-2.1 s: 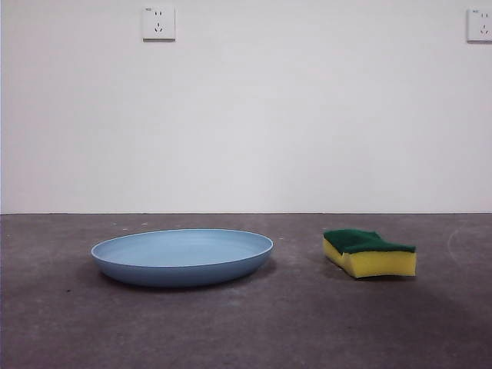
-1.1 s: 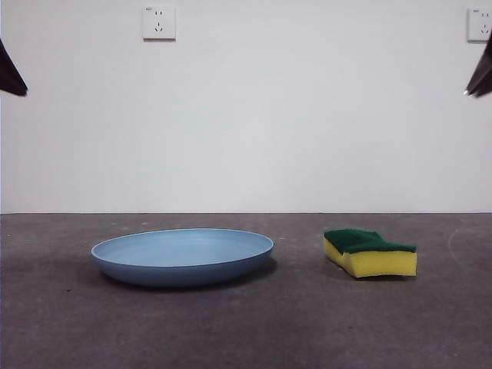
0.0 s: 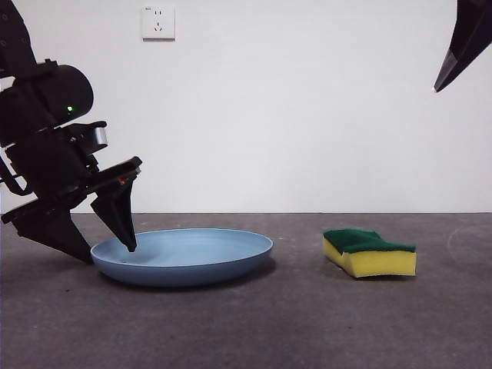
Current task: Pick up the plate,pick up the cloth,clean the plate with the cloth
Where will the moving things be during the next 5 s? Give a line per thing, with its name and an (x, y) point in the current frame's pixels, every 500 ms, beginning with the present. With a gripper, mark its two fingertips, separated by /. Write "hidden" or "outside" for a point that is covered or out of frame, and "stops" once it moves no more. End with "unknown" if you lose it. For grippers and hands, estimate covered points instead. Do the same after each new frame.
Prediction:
blue plate: (182, 257) (180, 249) (152, 113) (140, 116) (138, 144) (235, 177) (249, 172) (259, 159) (265, 148) (263, 144) (200, 219)
yellow and green sponge: (369, 253) (369, 253) (369, 253) (361, 230) (349, 193) (263, 131) (268, 190) (252, 130) (325, 180) (264, 112) (297, 38)
left gripper: (132, 250)/(91, 262) (117, 238)/(109, 239) (89, 98)/(80, 99) (77, 97)/(70, 97) (77, 121)/(69, 121) (165, 151)/(157, 152) (179, 140)/(172, 141) (185, 137)/(177, 138) (194, 119)/(186, 121) (187, 129)/(180, 130) (142, 190)/(135, 191)
right gripper: (435, 91)/(490, 126) (416, 91)/(476, 126) (345, 188)/(390, 191) (346, 215)/(377, 215) (347, 189)/(357, 189) (263, 126)/(272, 128) (267, 181)/(279, 183) (256, 126)/(266, 129) (318, 174)/(329, 175) (268, 110)/(277, 111) (281, 44)/(291, 45)

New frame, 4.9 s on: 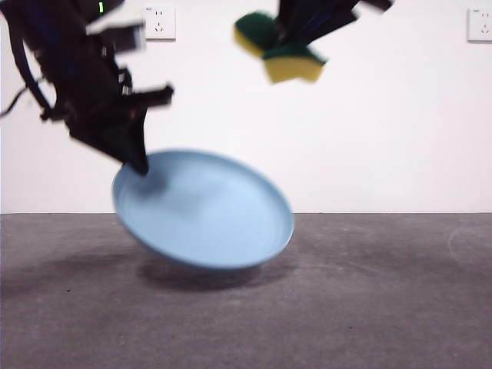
blue plate: (203, 209) (187, 257) stops
yellow and green sponge: (279, 48) (365, 1) (358, 55) (357, 200) (370, 249) (377, 252) stops
left gripper: (145, 173)/(138, 174) (134, 255)/(125, 255) (158, 185)/(112, 185) (150, 71)/(103, 81) (138, 61)/(91, 72) (132, 65)/(87, 76) (99, 20)/(94, 20) (75, 57)/(72, 62) (74, 65)/(71, 71) outside outside
right gripper: (281, 44)/(291, 45) outside (358, 51)/(368, 52) (349, 196)/(367, 194) (348, 217)/(386, 215) (343, 148)/(402, 155) (402, 15)/(406, 18) (432, 67)/(436, 72) stops

